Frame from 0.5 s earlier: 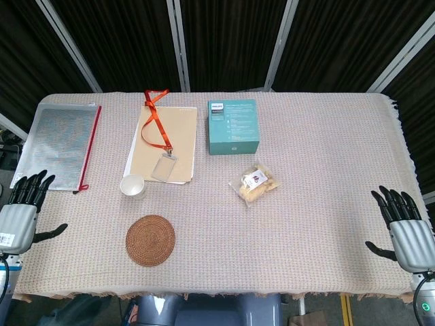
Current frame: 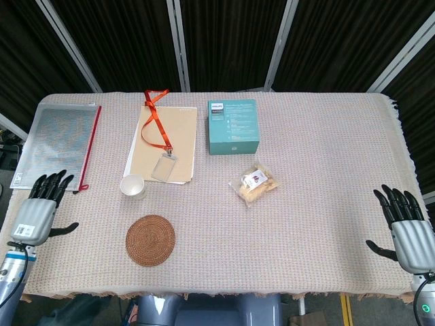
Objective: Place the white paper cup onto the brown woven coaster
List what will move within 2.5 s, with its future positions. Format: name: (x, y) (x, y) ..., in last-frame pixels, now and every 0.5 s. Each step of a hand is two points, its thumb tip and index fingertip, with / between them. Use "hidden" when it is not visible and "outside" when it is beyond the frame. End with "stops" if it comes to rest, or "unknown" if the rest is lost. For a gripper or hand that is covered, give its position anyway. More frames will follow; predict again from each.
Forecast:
white paper cup: (133, 187) (133, 187) (134, 187) (133, 195) (135, 226) (139, 240)
left robot hand: (77, 223)/(73, 176) (126, 205)/(136, 164) (138, 201)/(143, 176) (139, 207)/(144, 182) (137, 239)/(147, 213) (140, 253)/(151, 227)
right robot hand: (367, 241)/(374, 190) (374, 237)/(385, 186) (375, 236)/(386, 185) (372, 237)/(382, 187) stops

